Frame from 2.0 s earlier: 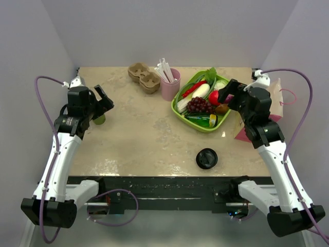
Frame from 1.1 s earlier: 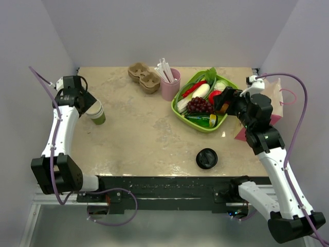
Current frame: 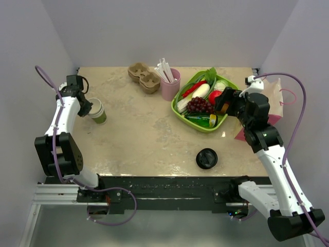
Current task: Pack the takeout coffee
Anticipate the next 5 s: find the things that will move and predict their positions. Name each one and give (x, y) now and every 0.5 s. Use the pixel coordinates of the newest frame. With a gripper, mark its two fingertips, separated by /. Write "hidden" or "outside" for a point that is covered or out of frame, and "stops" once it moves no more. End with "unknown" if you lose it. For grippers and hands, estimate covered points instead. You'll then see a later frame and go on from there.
green paper cup: (96, 110) (94, 112) (93, 113) (92, 111) (94, 106) (119, 99) (130, 120) (140, 135) (146, 135) stops
robot's left gripper: (86, 114)/(87, 113) (84, 113)/(86, 111) (83, 114)/(87, 111) (83, 114)/(84, 113) (78, 107)/(78, 107) (102, 97)/(102, 97) (117, 126)/(118, 126) (126, 138)/(135, 135) (123, 122)/(140, 118) stops
robot's right gripper: (216, 98)/(235, 101) (215, 99)/(234, 102) (216, 99)/(235, 103) (216, 100)/(235, 103) (215, 100)/(234, 103) (207, 100)/(225, 99) (164, 103)/(180, 95) (187, 126)/(205, 123) (197, 157)/(205, 155) (197, 158)/(200, 157) (198, 158)/(199, 157)

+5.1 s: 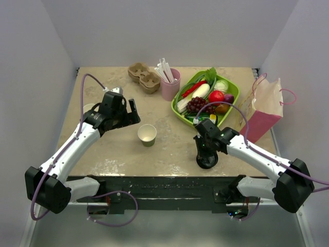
black cup lid: (207, 158) (206, 156) (202, 149) (191, 132) (176, 128) (165, 132) (158, 129) (155, 132) hidden hidden (147, 134)
robot's left gripper: (122, 124)/(139, 119) (122, 124)/(139, 119) (126, 124)/(143, 120) (142, 115)/(155, 116) (146, 107)/(159, 104) (150, 120)/(164, 115) (154, 122)/(161, 120) (156, 124)/(158, 123) (156, 129)/(157, 128) (155, 130)/(156, 129) (139, 123)/(156, 120)
robot's right gripper: (198, 157)/(199, 157) (199, 156)/(200, 156) (201, 152)/(201, 152) (190, 133)/(190, 132) (176, 133)/(176, 133) (166, 137)/(166, 137) (158, 130)/(158, 130) (156, 135)/(159, 125) (158, 143)/(160, 133) (155, 140)/(156, 136) (148, 140)/(148, 140)

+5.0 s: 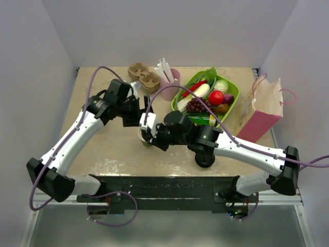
black cup lid: (147, 135) (149, 127) (146, 130) (147, 129) (148, 130) (146, 131) (148, 131) (151, 131) stops
robot's left gripper: (141, 125)/(157, 121) (114, 119)/(132, 113) (116, 136)/(132, 129) (120, 136)/(135, 130) (124, 136)/(138, 131) (124, 137)/(139, 131) (126, 136)/(140, 131) (129, 135)/(143, 130) stops
robot's right gripper: (148, 141)/(148, 141) (147, 130)/(147, 130) (144, 132)/(144, 132) (145, 130)/(146, 130) (146, 132)/(146, 131) (145, 132)/(146, 132) (146, 134)/(149, 132) (148, 134)/(152, 130) (146, 140)/(150, 130) (146, 140)/(150, 130) (149, 140)/(153, 131)

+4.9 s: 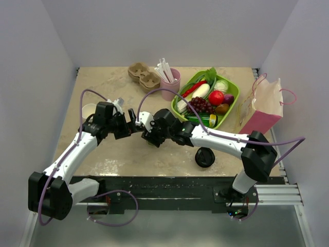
black cup lid: (151, 130) (152, 130) (152, 129) (154, 124) (153, 127) (156, 127) (157, 127) (158, 127) (157, 127) stops
robot's left gripper: (131, 134)/(144, 129) (131, 134)/(144, 129) (130, 133)/(144, 128) (130, 131)/(143, 127) (134, 130)/(147, 126) (137, 130)/(148, 125) (138, 131)/(150, 127) (139, 131)/(151, 127) (143, 132)/(154, 127) stops
robot's right gripper: (149, 141)/(153, 131) (151, 136)/(153, 132) (150, 135)/(151, 133) (153, 124)/(154, 123) (152, 127)/(153, 127) (155, 127)/(157, 127) (156, 127)/(160, 126) (159, 125)/(164, 125) (160, 127)/(165, 126) stops

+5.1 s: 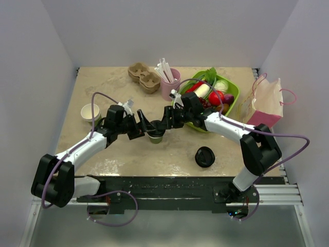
robot's left gripper: (145, 134)/(155, 128) (145, 134)/(154, 129) (146, 134)/(153, 129) (145, 133)/(151, 130) (140, 135)/(151, 129) (136, 127)/(149, 121) (143, 127)/(151, 123) (146, 127)/(148, 126) (138, 136)/(149, 130) (138, 128)/(150, 121) (145, 131)/(153, 127)
robot's right gripper: (158, 128)/(165, 127) (157, 131)/(164, 129) (156, 131)/(164, 129) (157, 129)/(163, 129) (157, 128)/(164, 127) (157, 119)/(166, 118) (157, 128)/(164, 129) (159, 126)/(162, 127) (157, 124)/(165, 124) (159, 126)/(168, 127) (156, 130)/(163, 132)

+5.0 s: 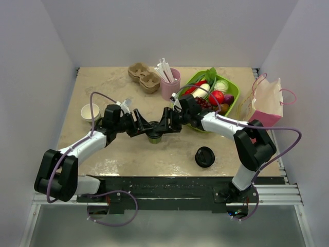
robot's left gripper: (145, 131)/(153, 127) (147, 131)/(150, 129) (146, 131)/(149, 129) (143, 134)/(150, 129) (136, 123)/(149, 118) (128, 126)/(142, 122) (127, 129)/(141, 123) (136, 92)/(145, 85) (142, 89)/(148, 82) (144, 85)/(149, 79) (142, 86)/(147, 80)
robot's right gripper: (156, 130)/(163, 132) (158, 130)/(161, 131) (158, 129)/(160, 130) (156, 128)/(161, 128) (156, 118)/(168, 113) (180, 122)/(193, 112) (183, 126)/(199, 119) (181, 123)/(197, 117) (184, 120)/(201, 115) (185, 117)/(202, 113) (184, 115)/(202, 111)

